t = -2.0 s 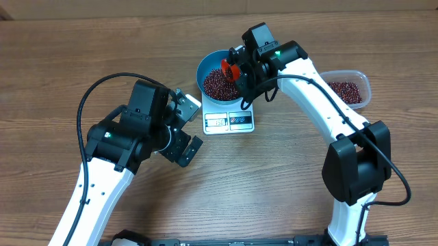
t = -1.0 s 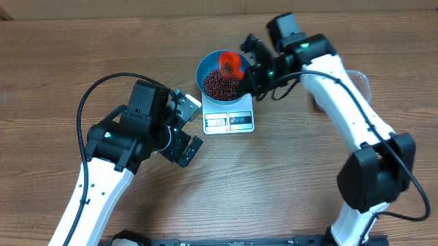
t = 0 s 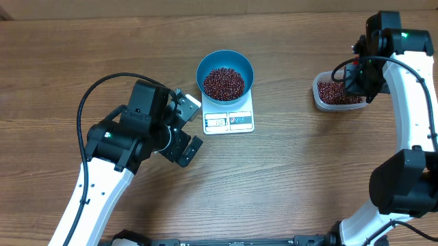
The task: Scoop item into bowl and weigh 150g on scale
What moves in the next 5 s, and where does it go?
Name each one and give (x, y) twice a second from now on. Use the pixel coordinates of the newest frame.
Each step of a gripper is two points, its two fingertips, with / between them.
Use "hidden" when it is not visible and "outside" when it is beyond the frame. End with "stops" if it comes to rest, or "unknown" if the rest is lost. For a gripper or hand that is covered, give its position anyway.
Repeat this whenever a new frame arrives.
orange scoop with blue handle tip: (357, 68) hidden hidden hidden (316, 124) (307, 138) (310, 142) (318, 141) stops
robot's right gripper: (357, 93)/(357, 93) (363, 94)/(363, 94) (359, 95)/(359, 95) (374, 110)/(374, 110) (313, 135)/(313, 135) (295, 150)/(295, 150) (291, 146)/(307, 161) (318, 141)/(345, 158) (304, 127)/(336, 141) (288, 121)/(314, 133) (291, 124)/(319, 133)

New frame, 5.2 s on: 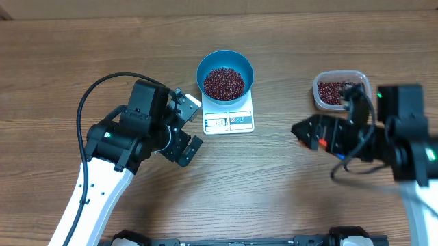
robot's right gripper: (295, 132)/(325, 136) (311, 171)/(345, 162) (297, 149)/(328, 140) (295, 140)/(326, 129) (306, 134)/(340, 125) (309, 141)/(345, 131) (307, 140)/(341, 130) (309, 139)/(344, 134) stops

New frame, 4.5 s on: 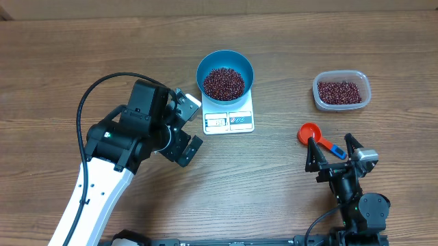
robot's left gripper: (168, 122)/(198, 145) (168, 122)/(198, 145) (168, 122)/(198, 145) (169, 122)/(198, 145) (169, 122)/(198, 144) (158, 113)/(190, 132) (116, 108)/(156, 120) (118, 139)/(159, 151) (125, 142)/(162, 149) (121, 141)/(159, 145) (118, 142)/(156, 145)

